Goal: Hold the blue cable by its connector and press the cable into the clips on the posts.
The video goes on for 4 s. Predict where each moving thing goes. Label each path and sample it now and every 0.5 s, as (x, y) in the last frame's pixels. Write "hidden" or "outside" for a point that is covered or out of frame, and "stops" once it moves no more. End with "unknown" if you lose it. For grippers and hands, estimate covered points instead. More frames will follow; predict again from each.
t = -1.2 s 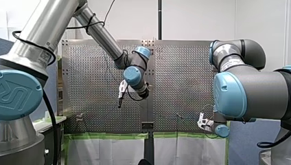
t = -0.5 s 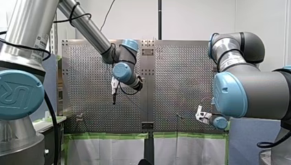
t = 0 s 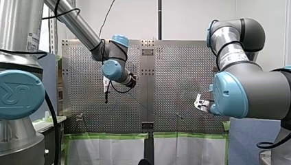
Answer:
blue cable: (153, 113) (152, 108) (151, 105) stops
robot's left gripper: (133, 82) (129, 76) (129, 67) stops
robot's right gripper: (204, 106) (203, 98) (199, 91) stops

